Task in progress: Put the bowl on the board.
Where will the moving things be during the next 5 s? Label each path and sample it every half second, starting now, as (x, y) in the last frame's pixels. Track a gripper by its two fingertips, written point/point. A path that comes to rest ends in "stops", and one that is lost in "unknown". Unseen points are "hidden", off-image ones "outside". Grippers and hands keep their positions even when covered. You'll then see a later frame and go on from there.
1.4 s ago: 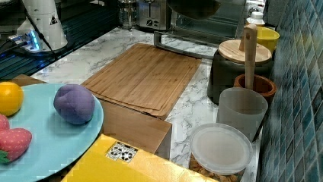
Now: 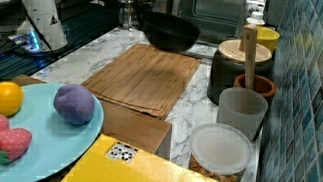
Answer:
black bowl: (171, 32) (159, 46) (146, 60) (138, 71) (132, 80) stops
black robot gripper: (143, 28)/(147, 27) (132, 42)/(135, 40) (120, 56)/(124, 54) (111, 64)/(120, 61) (105, 67)/(121, 63) (104, 65)/(120, 62) (103, 64)/(119, 61) (104, 64)/(120, 61) (105, 64)/(121, 62) (108, 65)/(124, 62) (108, 65)/(124, 62)

